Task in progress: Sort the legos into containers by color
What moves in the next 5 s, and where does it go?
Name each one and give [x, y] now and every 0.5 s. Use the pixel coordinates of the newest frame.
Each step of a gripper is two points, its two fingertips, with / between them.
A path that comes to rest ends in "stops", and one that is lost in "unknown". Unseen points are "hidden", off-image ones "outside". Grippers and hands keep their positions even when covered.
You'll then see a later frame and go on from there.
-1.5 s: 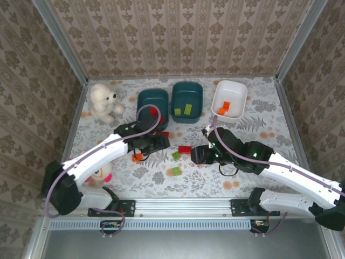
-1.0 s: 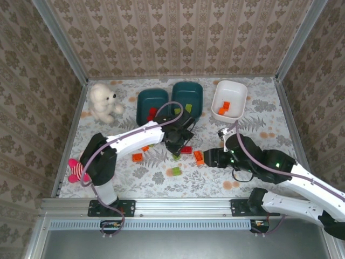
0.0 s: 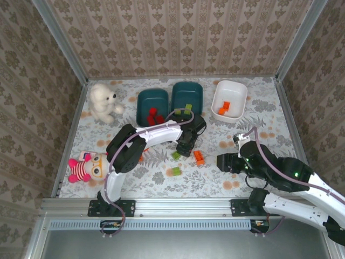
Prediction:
red lego brick: [187, 151] [177, 134] [166, 118] [158, 106] [158, 107] [158, 109] [160, 107] [161, 106] [156, 108] [146, 112] [144, 113]
robot's left gripper: [186, 153]/[191, 143] [185, 153]/[188, 146] [183, 140]/[186, 135] [156, 103]/[161, 100] [158, 108]/[163, 106] [158, 109]/[163, 107] [150, 109]/[155, 108] [159, 105]/[164, 104] [159, 110]/[163, 108] [151, 113]/[156, 112] [149, 113]/[159, 112]
robot's right gripper: [217, 158]/[229, 157] [216, 158]/[228, 157] [215, 158]/[227, 156] [206, 152]/[218, 150] [203, 148]/[215, 146] [201, 145]/[213, 144] stops

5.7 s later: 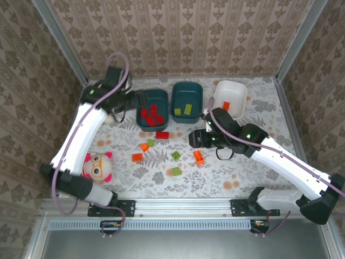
orange lego brick: [137, 158] hidden hidden hidden hidden hidden hidden hidden hidden [232, 113] hidden
robot's left gripper: [127, 105]/[143, 101] [98, 156]/[116, 148] [85, 179]/[103, 171] [85, 181]/[103, 173] [88, 181]/[105, 173] [115, 159]/[130, 153] [151, 131]/[166, 127] [157, 125]/[172, 122] [155, 124]/[170, 121] [150, 128]/[165, 126] [147, 137]/[161, 133]
robot's right gripper: [191, 139]/[203, 137] [143, 157]/[160, 151] [128, 163]/[146, 160] [131, 158]/[145, 156] [135, 157]/[144, 155] [176, 119]/[185, 120] [226, 100]/[233, 106] [231, 105]/[233, 112] [232, 105]/[231, 116] [229, 83]/[229, 98] [210, 75]/[224, 87]

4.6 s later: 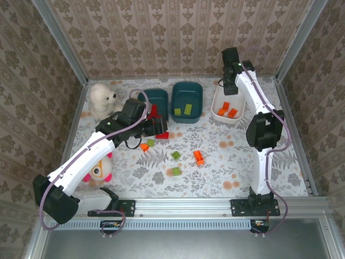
green lego brick: [176, 171] [176, 171] [176, 171] [176, 171] [176, 171] [179, 167] [183, 139] [183, 97] hidden [182, 103] [182, 103]
robot's left gripper: [149, 129]/[165, 126] [148, 140]/[163, 136] [152, 152]/[165, 145] [162, 159]/[176, 156] [170, 171]/[182, 171] [175, 171]/[182, 171] [179, 133]/[184, 132] [180, 95]/[185, 94] [179, 99]/[183, 99] [177, 96]/[188, 94] [148, 85]/[160, 81]
robot's right gripper: [229, 75]/[230, 91] [198, 100]/[215, 105] [183, 166]/[197, 159] [190, 157]/[206, 151] [199, 155]/[215, 151] [202, 155]/[217, 152] [208, 141]/[225, 140] [210, 131]/[226, 132] [213, 129]/[229, 131] [211, 129]/[227, 130] [186, 128]/[202, 125]

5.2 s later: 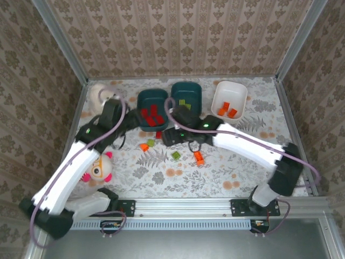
small orange lego brick: [144, 147] [144, 147] [144, 147] [144, 147] hidden hidden [225, 95] [226, 97] [225, 98] hidden [225, 98]
robot's left gripper: [125, 119]/[138, 114] [90, 163]/[102, 155] [87, 168]/[99, 159] [90, 166]/[102, 157] [94, 163]/[107, 155] [128, 147]/[140, 143] [149, 134]/[161, 131] [153, 133]/[165, 131] [155, 129]/[168, 126] [148, 134]/[164, 132] [159, 142]/[174, 142]
robot's right gripper: [166, 138]/[181, 133] [134, 143]/[145, 137] [138, 148]/[146, 142] [141, 150]/[147, 144] [142, 148]/[146, 145] [194, 91]/[200, 91] [225, 92]/[229, 94] [222, 94]/[230, 98] [219, 82]/[230, 86] [197, 119]/[212, 119] [210, 147]/[226, 149]

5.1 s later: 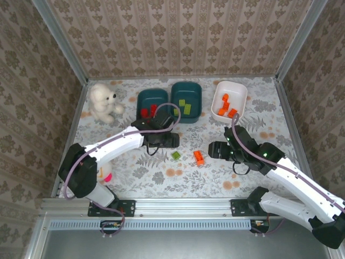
robot's left gripper: [160, 143]/[175, 143] [152, 137]/[171, 137] [154, 135]/[171, 137] [158, 135]/[171, 136] [162, 134]/[173, 135] [149, 98]/[161, 95] [148, 97]/[157, 94] [149, 102]/[161, 100] [132, 92]/[148, 87] [105, 153]/[121, 145] [102, 163]/[118, 156]
robot's right gripper: [211, 149]/[226, 150] [212, 150]/[227, 152] [212, 150]/[227, 152] [212, 151]/[227, 152] [212, 150]/[227, 152] [194, 139]/[208, 138] [185, 130]/[199, 129] [184, 132]/[198, 131] [159, 141]/[173, 138] [143, 143]/[158, 142] [147, 145]/[158, 144]

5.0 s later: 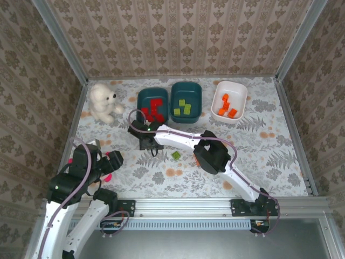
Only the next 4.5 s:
robot's left gripper: [102, 163]/[118, 156] [103, 164]/[119, 157] [116, 162]/[130, 157] [143, 144]/[157, 140] [147, 136]/[160, 131] [148, 134]/[162, 129] [149, 135]/[162, 131] [150, 144]/[164, 142] [155, 154]/[168, 152] [156, 155]/[169, 152]
robot's right gripper: [147, 145]/[158, 144] [150, 142]/[156, 142] [157, 134]/[162, 134] [181, 97]/[186, 98] [190, 92]/[194, 94] [188, 95]/[196, 100] [183, 81]/[193, 85] [194, 157]/[209, 154] [196, 164]/[206, 161] [197, 156]/[203, 154]

